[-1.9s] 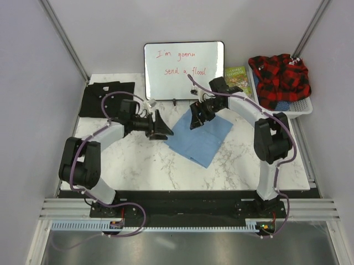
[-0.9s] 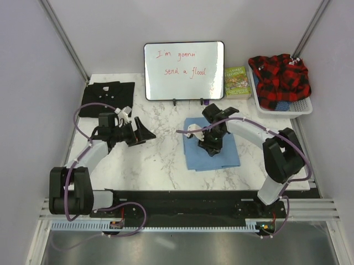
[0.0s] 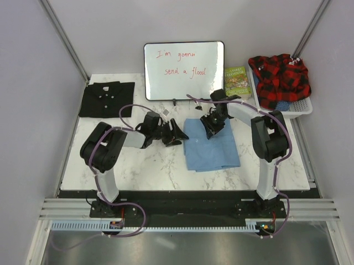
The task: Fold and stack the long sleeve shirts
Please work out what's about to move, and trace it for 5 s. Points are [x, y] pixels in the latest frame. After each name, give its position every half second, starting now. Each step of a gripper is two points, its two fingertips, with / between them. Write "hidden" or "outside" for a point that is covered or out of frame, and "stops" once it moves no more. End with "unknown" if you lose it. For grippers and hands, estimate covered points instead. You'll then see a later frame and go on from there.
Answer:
light blue shirt: [211, 145] [205, 143] [194, 135] [165, 110] [161, 136] [179, 151] [179, 151] [178, 144] [182, 146] [185, 155] [185, 158]
robot's left gripper: [182, 142]/[188, 138] [189, 143]/[193, 141] [177, 133]/[177, 133] [162, 93]/[162, 93] [176, 154]/[176, 154] [205, 144]/[211, 156] [163, 121]/[171, 126] [155, 128]/[162, 131] [166, 152]/[168, 154] [197, 164]/[201, 169] [162, 141]/[169, 146]
robot's right gripper: [208, 138]/[211, 136] [208, 138]/[211, 136] [204, 133]/[208, 130] [221, 112]/[227, 111] [230, 116]/[235, 116] [230, 125]/[239, 125] [214, 151]/[220, 154] [208, 138]/[208, 138] [209, 118]/[214, 117] [217, 137]/[220, 137] [199, 139]/[200, 139]

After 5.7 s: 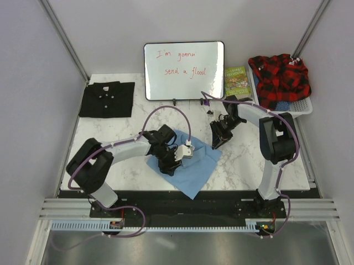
light blue shirt: [185, 162] [192, 160] [196, 158] [195, 159] [193, 157] [192, 157] stops
robot's left gripper: [173, 169]/[173, 175] [195, 159]/[196, 168] [194, 126]/[197, 137] [194, 131]/[196, 140] [193, 136]/[193, 136] [190, 130]/[190, 130] [191, 130]/[191, 130] [176, 119]/[183, 128] [143, 116]/[153, 124] [143, 124]/[151, 129] [140, 126]/[149, 129]
robot's right gripper: [213, 148]/[214, 148] [206, 133]/[207, 132] [209, 127]/[211, 126] [210, 133]/[211, 133] [210, 133]/[211, 133] [210, 133]/[211, 133] [213, 135]/[216, 135] [209, 123]/[217, 119] [192, 132]/[196, 126] [192, 132]/[195, 124] [188, 137]/[190, 129]

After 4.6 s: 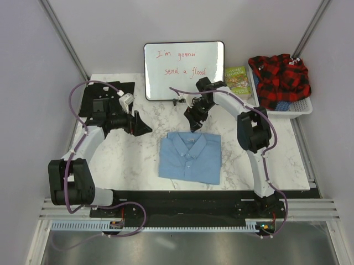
light blue shirt: [190, 157] [190, 157] [190, 156] [186, 153] [186, 152] [182, 150] [163, 146] [138, 133] [125, 115] [121, 102] [120, 96]
robot's left gripper: [143, 124]/[152, 129] [140, 127]/[149, 129] [141, 135]/[149, 134] [148, 141]/[155, 142] [159, 147]/[165, 148] [167, 145]/[167, 145] [153, 133]/[153, 133] [126, 126]/[126, 126] [115, 109]/[115, 109] [113, 95]/[113, 95] [114, 86]/[114, 86]
robot's right gripper: [192, 132]/[195, 124] [187, 139]/[189, 130] [187, 137]/[187, 137] [183, 131]/[183, 131] [183, 130]/[183, 130] [182, 130]/[182, 130] [173, 126]/[174, 119] [174, 125]/[180, 112] [183, 120]/[189, 108] [184, 121]/[191, 109] [186, 122]/[192, 110]

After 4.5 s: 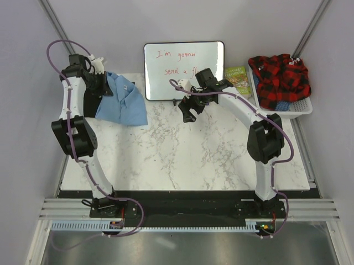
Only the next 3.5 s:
light blue shirt: [121, 100] [120, 95] [116, 93] [112, 91] [109, 92] [109, 93] [106, 95] [106, 97]
robot's left gripper: [113, 94]/[113, 94] [113, 86]/[113, 86] [109, 86]/[109, 86] [104, 82]/[104, 82] [100, 88]/[100, 88] [99, 86]/[99, 86] [73, 74]/[89, 80] [80, 66]/[98, 72]

